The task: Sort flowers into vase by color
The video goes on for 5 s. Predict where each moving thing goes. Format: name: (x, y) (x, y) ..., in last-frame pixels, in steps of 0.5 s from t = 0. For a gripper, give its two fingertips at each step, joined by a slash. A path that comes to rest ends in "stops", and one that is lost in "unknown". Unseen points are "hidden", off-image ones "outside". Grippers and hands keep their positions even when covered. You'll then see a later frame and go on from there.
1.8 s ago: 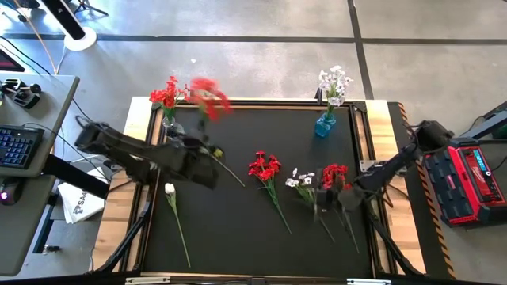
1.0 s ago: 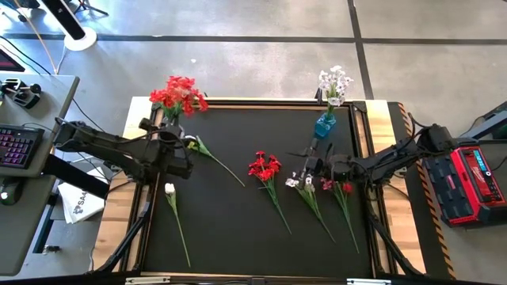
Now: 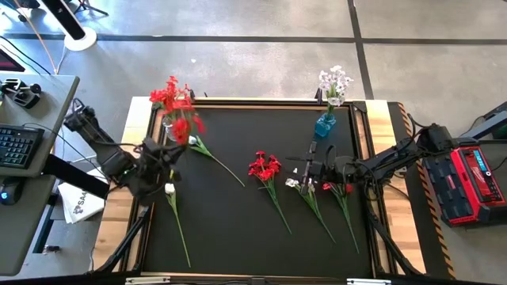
red flower bunch: (181, 123) (183, 112) (185, 101) (177, 100) (168, 99) (161, 100) (160, 105) (160, 108) stops
left gripper: (181, 145)/(185, 147) (180, 131)/(184, 133) (178, 116)/(182, 119) (173, 115)/(178, 116) (169, 113)/(173, 114) (164, 112)/(169, 113) (162, 113)/(167, 114) (156, 106)/(168, 111) (172, 124)/(186, 131) (179, 133)/(194, 141) (176, 132)/(193, 138)

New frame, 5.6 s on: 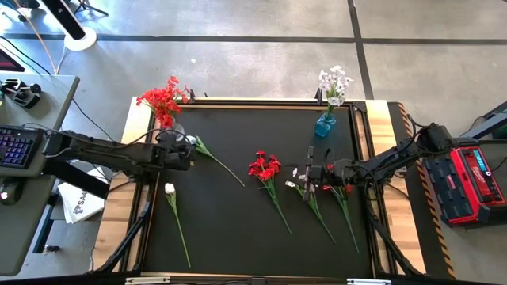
red flower bunch: (160, 110) (160, 110) (160, 110) (160, 110) (160, 110) (160, 110) (162, 111) (167, 112) (171, 112) stops
red flower bunch: (172, 100) (172, 100) (172, 100) (172, 100) (172, 100) (171, 99) (172, 99) (176, 100) (183, 103) stops
clear glass vase: (173, 129) (173, 129) (173, 129) (173, 129) (173, 129) (174, 129) (176, 131) (181, 132) stops
left gripper: (171, 131)/(191, 135) (167, 128)/(188, 132) (165, 126)/(185, 129) (165, 124)/(184, 127) (165, 124)/(183, 126) (165, 124)/(180, 126) (168, 125)/(180, 128) (172, 127)/(184, 130) (174, 127)/(189, 131) (171, 128)/(192, 134) (170, 131)/(192, 136)

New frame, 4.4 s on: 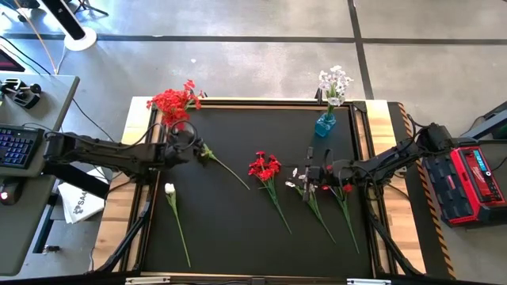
red flower bunch: (170, 112) (171, 114) (171, 114) (171, 114) (171, 114) (169, 112) (170, 111) (178, 109) (199, 99) (220, 95) (218, 94)
red flower bunch: (183, 103) (183, 103) (183, 103) (183, 103) (183, 103) (181, 101) (182, 101) (191, 98) (214, 91) (233, 91) (226, 86)
clear glass vase: (183, 131) (183, 131) (183, 131) (183, 131) (183, 131) (182, 130) (184, 130) (194, 127) (210, 119) (219, 115) (219, 115)
left gripper: (172, 127)/(193, 134) (170, 131)/(192, 136) (170, 129)/(191, 134) (170, 124)/(190, 129) (171, 122)/(189, 128) (173, 122)/(185, 127) (177, 121)/(187, 127) (186, 119)/(195, 125) (204, 111)/(212, 117) (216, 106)/(223, 113) (215, 105)/(223, 112)

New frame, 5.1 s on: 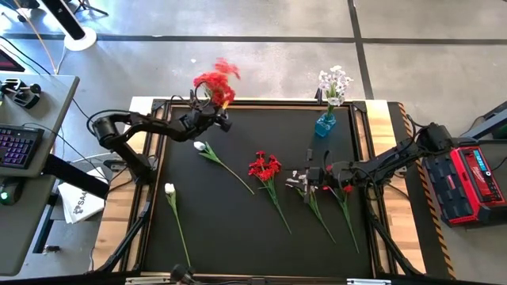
white tulip: (220, 163) (220, 163) (220, 163) (220, 163) (220, 163) (220, 164) (220, 164) (223, 167) (230, 171) (237, 174) (239, 174)
red flower bunch: (269, 181) (269, 181) (269, 181) (269, 181) (269, 181) (269, 181) (269, 181) (272, 182) (278, 183) (284, 183) (288, 184)
left gripper: (214, 105)/(223, 112) (207, 104)/(222, 113) (199, 101)/(215, 116) (203, 131)/(218, 143) (208, 161)/(221, 171) (211, 174)/(223, 183) stops
right gripper: (283, 183)/(283, 168) (283, 183)/(283, 168) (283, 183)/(283, 168) (272, 185)/(271, 169) (260, 187)/(259, 171) (250, 184)/(249, 171) (239, 178)/(240, 171) (237, 176)/(237, 171) (239, 177)/(239, 172) stops

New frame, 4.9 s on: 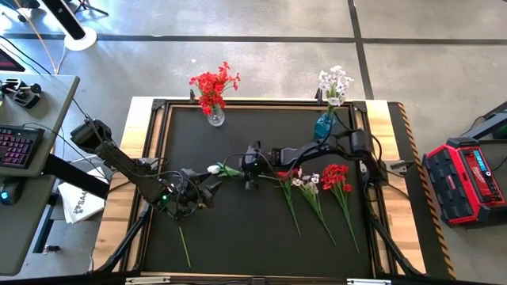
white tulip: (239, 174) (239, 175) (247, 146) (279, 164) (305, 180) (306, 186) (306, 192) stops
left gripper: (212, 173)/(223, 181) (212, 173)/(223, 181) (212, 176)/(221, 188) (252, 174)/(258, 189) (285, 174)/(288, 190) (291, 177)/(293, 192) (296, 179)/(298, 194) (301, 182)/(303, 196) (302, 184)/(304, 193) stops
right gripper: (242, 177)/(242, 173) (241, 177)/(241, 173) (245, 150)/(246, 146) (276, 167)/(275, 163) (301, 181)/(299, 177) (302, 186)/(301, 182) (304, 191)/(302, 187) (305, 195)/(303, 191) (305, 194)/(303, 190) (304, 195)/(302, 189) (301, 193)/(299, 183)

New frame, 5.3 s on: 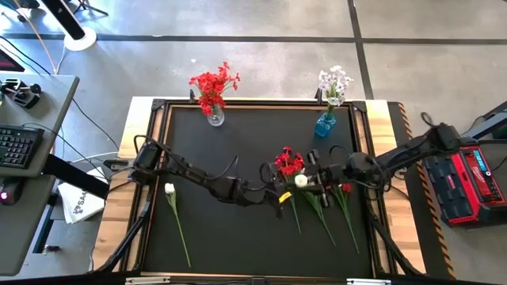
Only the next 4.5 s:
white tulip: (303, 183) (304, 175) (323, 153) (342, 131) (360, 108) (354, 106) (344, 105) (336, 106) (327, 105) (321, 105)
left gripper: (302, 184)/(303, 189) (302, 176)/(306, 184) (297, 174)/(302, 185) (293, 173)/(299, 186) (288, 172)/(295, 188) (288, 172)/(295, 188) (288, 172)/(295, 188) (288, 172)/(295, 188) (288, 172)/(295, 188) (271, 181)/(278, 196)
right gripper: (295, 188)/(294, 175) (299, 179)/(299, 174) (318, 157)/(319, 153) (336, 135)/(338, 131) (354, 112)/(357, 109) (346, 112)/(349, 109) (337, 114)/(340, 110) (331, 116)/(334, 112) (328, 127)/(334, 114) (315, 167)/(317, 153)

